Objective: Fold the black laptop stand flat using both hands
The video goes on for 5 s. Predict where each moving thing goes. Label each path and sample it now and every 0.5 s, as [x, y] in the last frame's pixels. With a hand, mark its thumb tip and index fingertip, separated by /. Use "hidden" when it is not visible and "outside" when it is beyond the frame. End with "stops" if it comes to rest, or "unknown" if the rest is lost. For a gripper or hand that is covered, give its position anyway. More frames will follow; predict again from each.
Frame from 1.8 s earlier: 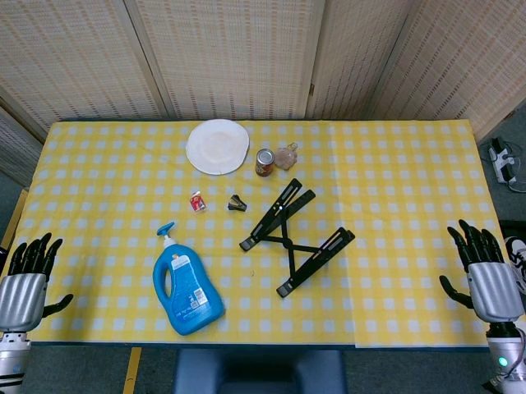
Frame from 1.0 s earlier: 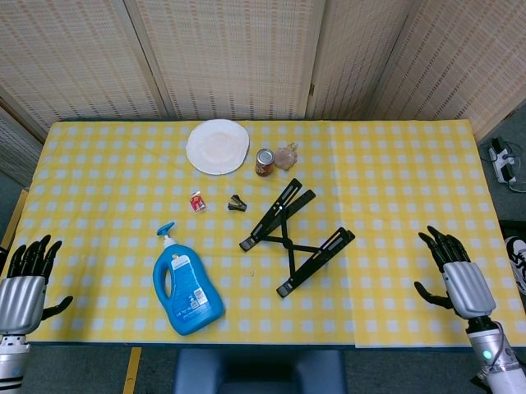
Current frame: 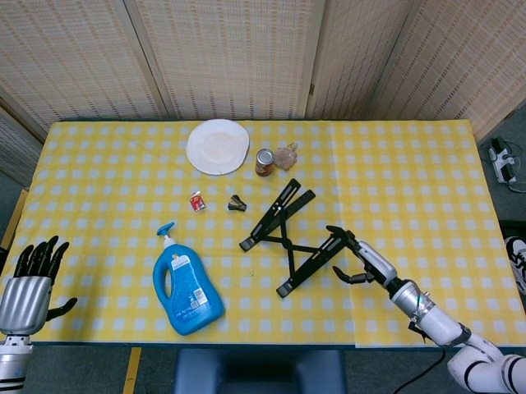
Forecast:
black laptop stand: [294, 237] [290, 241] [287, 244] [289, 243] [289, 243] [288, 247] [288, 252] stops
left robot hand: [76, 299]/[67, 243] [77, 300]/[68, 245] [78, 302]/[69, 246] [79, 303]/[71, 247] [82, 304]/[75, 248] [83, 305]/[76, 249] [86, 303]/[80, 247] [120, 275]/[118, 221] [147, 254]/[149, 202] [147, 260]/[148, 207] [139, 267]/[137, 215]
right robot hand: [334, 267]/[327, 227] [307, 289]/[291, 245] [294, 302]/[272, 255] [301, 301]/[283, 255] [306, 300]/[290, 259] [301, 307]/[283, 267] [301, 311]/[283, 271] [314, 305]/[297, 261] [314, 284]/[296, 244] [286, 251]/[264, 225] [259, 243]/[238, 219]

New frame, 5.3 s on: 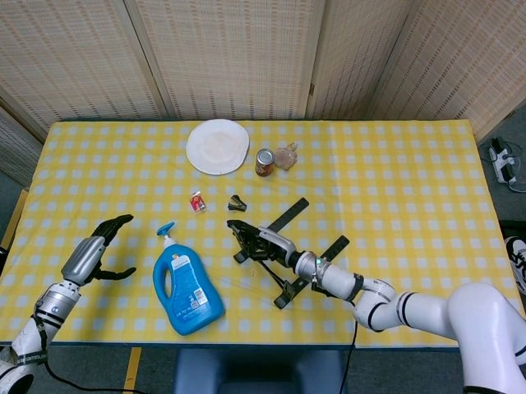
black laptop stand: [284, 254] [279, 266] [278, 268] [278, 268] [279, 271] [280, 272] [282, 269] stops
left robot hand: [136, 268]/[133, 217] [141, 269]/[139, 217] [141, 268]/[140, 216] [142, 268]/[141, 215] [140, 270]/[138, 216] [140, 271]/[138, 217] [140, 270]/[139, 217] [149, 264]/[153, 212] [177, 248]/[194, 201] [210, 245]/[233, 202] [228, 252]/[246, 223]
right robot hand: [247, 248]/[228, 222] [250, 270]/[224, 249] [270, 263]/[239, 245] [309, 302]/[285, 254] [303, 314]/[279, 266] [299, 320]/[275, 272] [311, 290]/[301, 238] [339, 268]/[341, 213] [333, 286]/[318, 239] [327, 287]/[302, 254] [328, 276]/[311, 254]

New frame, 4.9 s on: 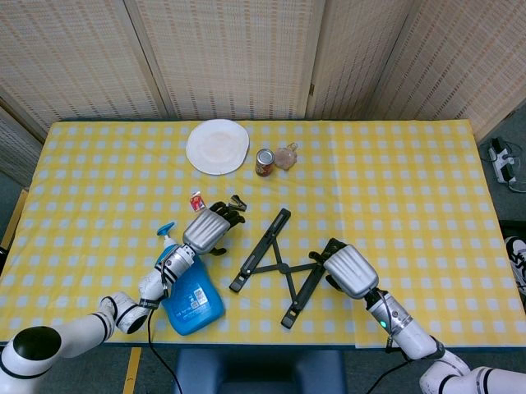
black laptop stand: [284, 268] [284, 268] [284, 268] [286, 269] [287, 270] [287, 271] [284, 272] [279, 274] stops
left robot hand: [226, 250]/[244, 221] [235, 258]/[253, 231] [242, 264]/[260, 238] [243, 267]/[261, 239] [245, 269]/[263, 241] [246, 272]/[265, 244] [249, 277]/[268, 250] [254, 282]/[272, 253] [246, 270]/[268, 232] [225, 248]/[246, 207] [203, 242]/[216, 194]
right robot hand: [327, 277]/[310, 255] [330, 272]/[314, 250] [326, 272]/[311, 253] [325, 273]/[311, 255] [324, 274]/[310, 257] [321, 276]/[306, 259] [311, 275]/[296, 257] [298, 276]/[283, 258] [294, 277]/[269, 254] [284, 286]/[258, 273] [281, 287]/[253, 276]

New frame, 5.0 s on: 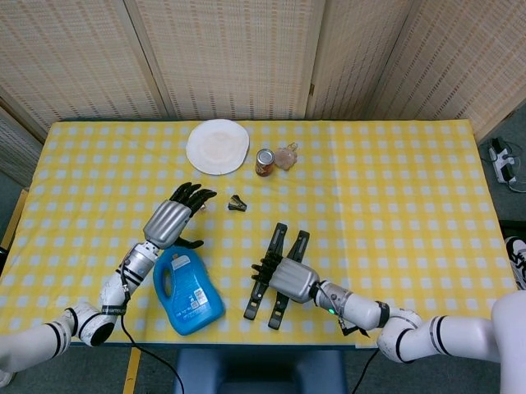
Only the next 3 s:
left robot hand: [203, 242]/[216, 194] [201, 243]/[213, 192] [200, 243]/[212, 193] [198, 242]/[209, 191] [186, 234]/[193, 183] [137, 233]/[134, 179] [97, 245]/[84, 191]
right robot hand: [281, 287]/[252, 277] [283, 287]/[258, 274] [283, 286]/[255, 273] [280, 284]/[258, 269] [290, 274]/[257, 248] [365, 260]/[346, 219] [423, 268]/[420, 218]

